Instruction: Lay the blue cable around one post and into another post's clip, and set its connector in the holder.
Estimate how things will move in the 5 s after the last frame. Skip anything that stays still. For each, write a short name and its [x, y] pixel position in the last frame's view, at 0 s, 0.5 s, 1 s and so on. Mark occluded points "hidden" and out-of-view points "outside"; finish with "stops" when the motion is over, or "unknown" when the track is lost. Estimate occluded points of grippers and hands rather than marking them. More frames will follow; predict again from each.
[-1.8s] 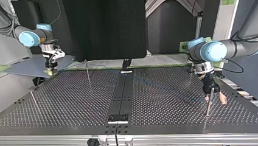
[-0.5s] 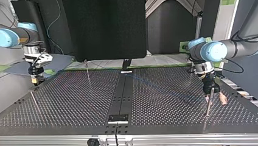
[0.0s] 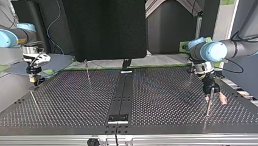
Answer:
robot's right gripper: [35, 78] [28, 82] [32, 83] [32, 83] [30, 82] [32, 84] [32, 86] stops

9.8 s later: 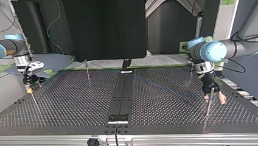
robot's left gripper: [214, 98] [214, 98] [213, 98] [212, 98] [205, 92] [203, 84] [207, 80] [201, 75] [183, 62] [173, 61] [164, 57]

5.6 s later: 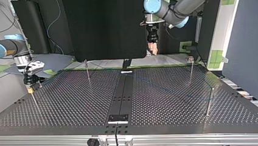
robot's left gripper: [152, 47] [141, 40] [138, 33] [136, 24] [131, 17] [124, 6] outside [119, 8] [121, 17] [124, 25] [134, 34]

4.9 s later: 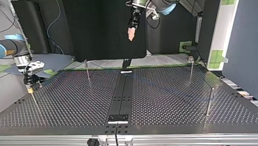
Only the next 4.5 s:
robot's left gripper: [131, 33] [142, 40] [151, 46] [155, 47] stops

